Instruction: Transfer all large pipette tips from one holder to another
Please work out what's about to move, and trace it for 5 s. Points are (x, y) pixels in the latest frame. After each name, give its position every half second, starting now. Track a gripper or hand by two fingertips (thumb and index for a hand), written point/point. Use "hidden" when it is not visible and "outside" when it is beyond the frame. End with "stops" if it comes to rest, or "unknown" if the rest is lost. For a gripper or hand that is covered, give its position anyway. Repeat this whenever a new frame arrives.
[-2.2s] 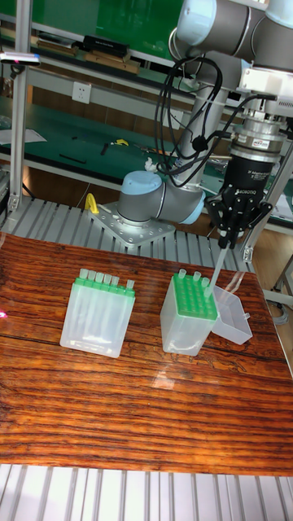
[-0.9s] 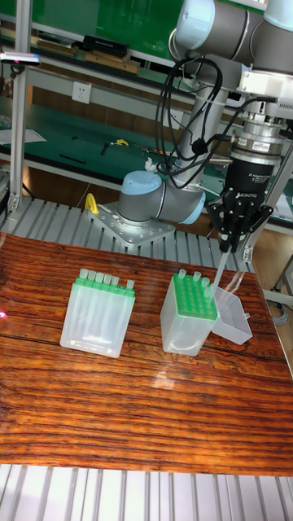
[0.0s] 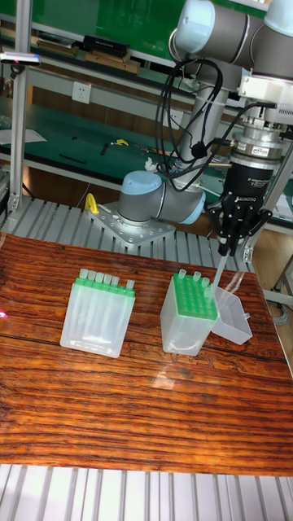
clear pipette tip: (218, 279) (212, 296) (205, 318) (203, 322) stops
clear holder with green rack: (98, 316) (98, 316) (98, 316) (98, 316) (98, 316) (98, 316) (98, 316) (98, 316) (98, 316) (98, 316) (91, 313)
clear pipette tip: (123, 310) (123, 310) (123, 310) (123, 310) (123, 310) (123, 310) (123, 310) (123, 310) (123, 310) (123, 310) (116, 306)
black two-finger gripper: (222, 255)/(232, 255) (221, 256)/(232, 257) (220, 258)/(233, 259) (208, 258)/(221, 259) (194, 258)/(206, 259) (180, 256)/(193, 257) (168, 254)/(181, 255) (163, 252)/(176, 253) (163, 249)/(175, 250) (163, 247)/(175, 247) (175, 255)/(186, 255)
human hand: outside outside outside outside outside outside outside outside outside (136, 481)/(152, 446) (117, 419)/(131, 391)

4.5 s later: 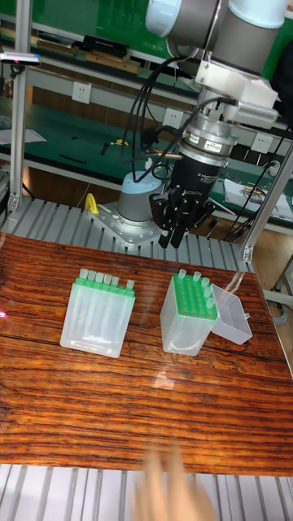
clear holder with green rack: (98, 316) (91, 313) (84, 311) (79, 308) (79, 304) (78, 301) stops
clear pipette tip: (123, 310) (116, 306) (108, 303) (102, 299) (100, 295) (99, 291) stops
black two-finger gripper: (163, 247)/(175, 247) (175, 255)/(186, 255) (187, 262)/(197, 263) (195, 268)/(205, 268) (191, 263)/(200, 263) (188, 257)/(195, 258) (170, 250)/(180, 251) (149, 242)/(161, 243) (122, 243)/(134, 244) (105, 250)/(118, 250) (104, 264)/(118, 264)
human hand: (136, 481)/(152, 446) (117, 419)/(131, 391) (98, 358)/(111, 337) (93, 320)/(105, 303) (141, 375)/(156, 352) (190, 431)/(207, 401) outside outside outside outside outside

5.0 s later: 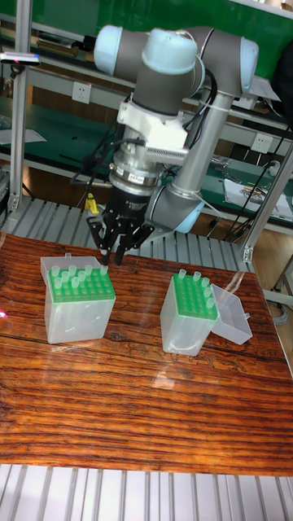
clear pipette tip: (98, 290) (98, 290) (98, 290) (98, 290) (98, 290) (98, 290) (99, 290) (99, 287) (99, 286) (100, 280) (102, 275)
black two-finger gripper: (104, 264)/(118, 264) (101, 268)/(115, 268) (100, 270)/(113, 269) (99, 271)/(112, 270) (98, 272)/(111, 271) (98, 272)/(110, 272) (98, 272)/(109, 272) (99, 270)/(109, 270) (100, 268)/(109, 268) (102, 262)/(111, 263) (103, 256)/(113, 257)

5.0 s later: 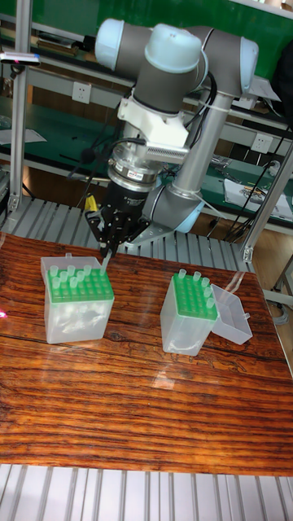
clear holder with green rack: (77, 300) (79, 299) (82, 299) (84, 303) (89, 307) (93, 311) stops
clear pipette tip: (102, 275) (107, 269) (113, 263) (117, 251) (120, 247) (126, 241) (139, 233) (168, 238) (197, 243) (202, 247) (201, 250)
black two-finger gripper: (103, 256)/(113, 257) (109, 250)/(118, 251) (114, 243)/(124, 244) (117, 234)/(127, 234) (122, 228)/(132, 228) (130, 220)/(140, 221) (143, 210)/(153, 211) (171, 214)/(181, 214) (199, 217)/(209, 217) (204, 222)/(214, 223) (204, 226)/(214, 227)

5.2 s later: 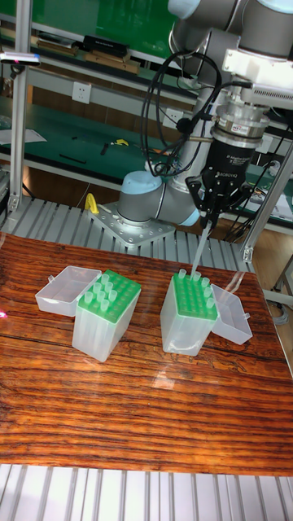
clear pipette tip: (200, 250) (203, 252) (205, 254) (207, 256) (207, 259) (207, 259) (207, 260) (207, 261) (203, 271) (198, 287) (193, 303)
black two-finger gripper: (203, 227)/(213, 228) (206, 229)/(216, 230) (208, 231)/(218, 232) (210, 233)/(220, 234) (210, 236)/(220, 237) (210, 236)/(220, 237) (210, 238)/(220, 239) (210, 239)/(220, 240) (209, 241)/(220, 242) (208, 243)/(220, 244) (206, 246)/(220, 246)

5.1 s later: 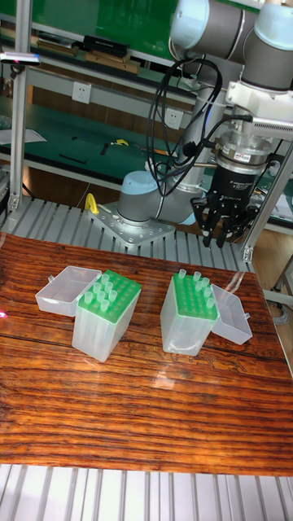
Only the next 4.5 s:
black two-finger gripper: (206, 246)/(220, 247) (188, 249)/(202, 250) (166, 253)/(179, 253) (134, 260)/(147, 261) (114, 267)/(127, 267) (105, 273)/(117, 272) (101, 275)/(114, 274) (101, 276)/(113, 275) stops

